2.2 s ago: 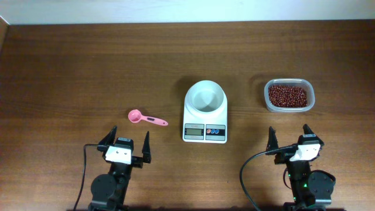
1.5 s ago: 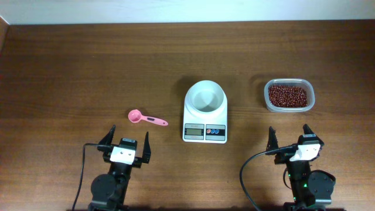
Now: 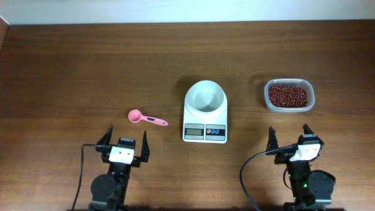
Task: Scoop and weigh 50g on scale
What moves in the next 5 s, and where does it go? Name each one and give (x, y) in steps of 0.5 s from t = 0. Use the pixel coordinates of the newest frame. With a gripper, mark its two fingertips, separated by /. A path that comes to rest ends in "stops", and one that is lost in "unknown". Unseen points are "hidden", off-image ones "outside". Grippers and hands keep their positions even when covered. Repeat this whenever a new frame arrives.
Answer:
robot's left gripper: (113, 126)/(144, 131) (101, 126)/(137, 131) (99, 114)/(136, 121) (127, 109)/(158, 114) (103, 121)/(130, 103) (115, 129)/(132, 107) (124, 129)/(133, 112) (131, 131)/(138, 118) (131, 128)/(137, 117) (131, 127)/(136, 118) (132, 125)/(133, 124)

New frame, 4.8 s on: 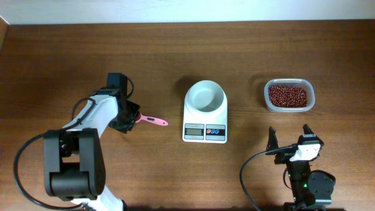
pink measuring scoop: (146, 118) (145, 118) (145, 120) (148, 117) (148, 112) (149, 101) (151, 121) (159, 128) (159, 128) (173, 133) (191, 128)
robot's left gripper: (131, 127)/(134, 120) (132, 124)/(133, 124) (133, 124)/(133, 124) (135, 123)/(135, 123) (135, 118)/(135, 118) (134, 105)/(134, 105) (135, 126)/(135, 126) (144, 136)/(145, 136) (145, 136)/(145, 136) (156, 140)/(156, 140) (179, 129)/(179, 128)

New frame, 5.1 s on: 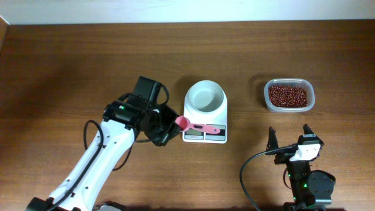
pink measuring scoop: (195, 126) (199, 125) (203, 124) (203, 124) (203, 124) (203, 125) (202, 126) (202, 126) (203, 126) (206, 128) (206, 128)
robot's left gripper: (181, 130)/(182, 130) (186, 123)/(186, 122) (186, 125)/(186, 125) (186, 125)/(186, 125) (186, 125)/(186, 125) (186, 125)/(186, 125) (185, 127)/(185, 127) (185, 127)/(185, 126) (185, 126)/(185, 126) (190, 130)/(190, 129) (189, 130)/(189, 130)
robot's right gripper: (272, 128)/(303, 125) (272, 128)/(303, 125) (273, 127)/(302, 127) (245, 147)/(253, 141) (242, 152)/(250, 143) (268, 112)/(291, 121) (264, 127)/(283, 139) (249, 156)/(263, 154) (259, 146)/(268, 138) (251, 139)/(250, 138) (264, 108)/(265, 98)

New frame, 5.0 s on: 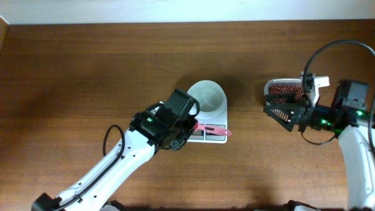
pink measuring scoop: (206, 128) (206, 128) (205, 128) (202, 129) (200, 129) (197, 129) stops
robot's left gripper: (189, 130)/(189, 130) (188, 129)/(189, 129) (188, 130)/(188, 130) (185, 132)/(185, 132) (180, 135)/(180, 135) (180, 135)/(181, 135) (180, 136)/(180, 136) (183, 140)/(184, 139) stops
robot's right gripper: (264, 108)/(265, 98) (273, 91)/(294, 96) (258, 115)/(287, 117) (226, 127)/(239, 123) (205, 128)/(214, 128) (196, 129)/(203, 132) (196, 127)/(201, 130) (196, 128)/(199, 131) stops

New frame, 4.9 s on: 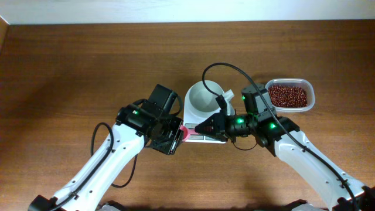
pink measuring scoop: (197, 132) (198, 131) (200, 130) (213, 126) (234, 121) (250, 123) (251, 125) (253, 127) (276, 121) (301, 111) (305, 102)
robot's left gripper: (182, 141)/(182, 141) (183, 141)/(183, 141) (177, 150)/(184, 132) (160, 159)/(173, 131) (152, 151)/(172, 128) (157, 119)/(187, 116) (147, 109)/(175, 119) (162, 112)/(180, 135) (163, 112)/(180, 135) (172, 120)/(190, 144) (172, 119)/(190, 144)
robot's right gripper: (196, 130)/(198, 131) (197, 131)/(198, 131) (197, 131)/(197, 131) (213, 131)/(213, 131) (222, 127)/(222, 127) (255, 124)/(255, 124) (255, 127)/(255, 127) (257, 128)/(257, 128) (283, 118)/(283, 118) (299, 111)/(299, 112) (301, 99)/(302, 100)

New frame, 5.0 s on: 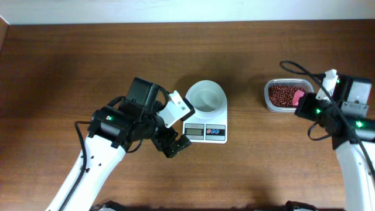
pink measuring scoop: (305, 102) (302, 100) (298, 100) (305, 102) (298, 103) (305, 102) (307, 96) (299, 94) (289, 97) (263, 102) (261, 103)
robot's left gripper: (172, 119)/(190, 144) (172, 119)/(190, 144) (172, 119)/(190, 144) (172, 119)/(190, 144) (172, 119)/(190, 144) (172, 119)/(190, 144) (172, 119)/(190, 144) (172, 119)/(190, 144) (172, 119)/(190, 144) (173, 118)/(190, 142) (180, 117)/(189, 130)
robot's right gripper: (301, 99)/(302, 100) (307, 98)/(307, 98) (302, 102)/(302, 102) (306, 102)/(306, 102) (297, 103)/(297, 103) (306, 101)/(306, 101) (310, 97)/(310, 97) (303, 93)/(303, 93) (291, 99)/(291, 99) (266, 103)/(266, 103) (266, 103)/(266, 103)

